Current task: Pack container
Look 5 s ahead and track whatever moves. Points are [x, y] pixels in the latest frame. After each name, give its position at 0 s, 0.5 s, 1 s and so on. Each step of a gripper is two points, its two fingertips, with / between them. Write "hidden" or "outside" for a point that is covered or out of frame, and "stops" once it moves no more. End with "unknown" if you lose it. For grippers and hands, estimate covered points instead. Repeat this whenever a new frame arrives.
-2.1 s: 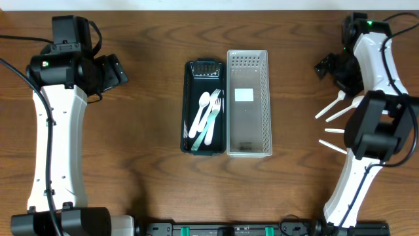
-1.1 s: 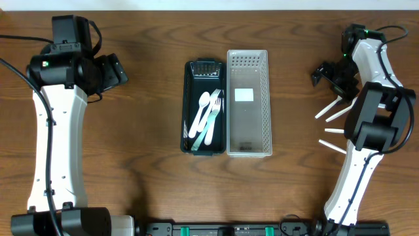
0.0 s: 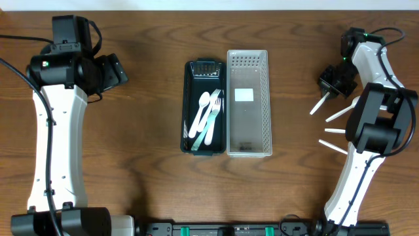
white plastic spoon: [324, 98] [309, 85] [273, 81] [254, 88] [251, 94] [248, 100] stops
white plastic spoon: [349, 108] [349, 108] [349, 108] [349, 108] [349, 108] [349, 108] [349, 108] [349, 108] [349, 109] [337, 99] [293, 86]
robot's right gripper: [324, 98]/[325, 99] [316, 93]/[317, 93] [262, 68]/[263, 68] [251, 94]/[252, 94] [246, 96]/[253, 96] [347, 35]/[371, 51] [363, 81]/[378, 102] [341, 102]/[354, 122] [347, 108]/[350, 114] [340, 113]/[340, 113] [286, 72]/[286, 72]

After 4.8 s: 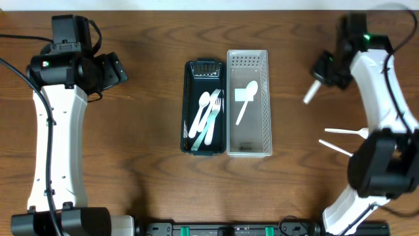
white plastic spoon: [319, 83] [254, 91] [253, 107] stops
white plastic spoon: [354, 132] hidden [354, 132] [354, 132] [354, 132] [354, 132] [354, 132] [354, 133] [351, 130] [328, 101] [274, 73]
robot's right gripper: [317, 77]/[318, 77] [254, 88]/[254, 88] [248, 104]/[253, 105] [260, 60]/[271, 62] [357, 68]/[371, 95] [343, 105]/[350, 132] [350, 119]/[356, 145] [353, 129]/[355, 141] [353, 135]/[353, 135] [333, 84]/[333, 85] [262, 76]/[263, 76]

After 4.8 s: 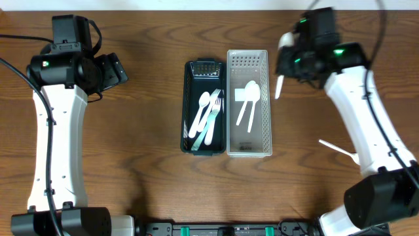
white plastic spoon: [283, 64] [256, 91] [249, 100] [245, 106] stops
white plastic spoon: [348, 154] hidden hidden [348, 154] [348, 154] [348, 154] [349, 153] [350, 149] [340, 141] [300, 120] [259, 99]
robot's right gripper: [279, 66]/[279, 66] [252, 93]/[253, 93] [244, 103]/[254, 101] [315, 43]/[333, 53] [350, 101]/[357, 125] [348, 128]/[348, 153] [346, 134]/[346, 156] [350, 147]/[350, 148] [348, 148]/[348, 149] [304, 67]/[305, 67] [254, 90]/[255, 90]

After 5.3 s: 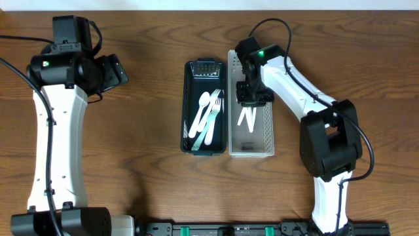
robot's left gripper: [84, 90]/[117, 75] [92, 94]/[126, 82] [101, 91]/[139, 82] [96, 94]/[135, 86] [89, 135]/[129, 127] [90, 151]/[128, 142] stops
robot's right gripper: [246, 105]/[253, 105] [251, 68]/[261, 66] [275, 18]/[311, 20] [312, 24]/[351, 29] [335, 95]/[377, 105] [321, 145]/[357, 156] [320, 157]/[356, 167] [325, 154]/[363, 166] [321, 123]/[359, 128] [299, 132]/[335, 130] [298, 132]/[334, 130]

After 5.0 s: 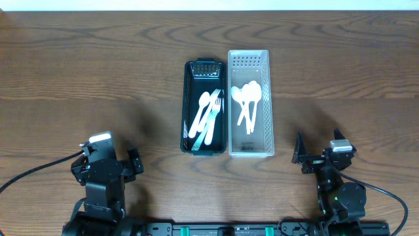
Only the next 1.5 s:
robot's left gripper: [90, 152]/[128, 143] [95, 156]/[133, 150] [121, 132]/[156, 136] [131, 132]/[165, 140]

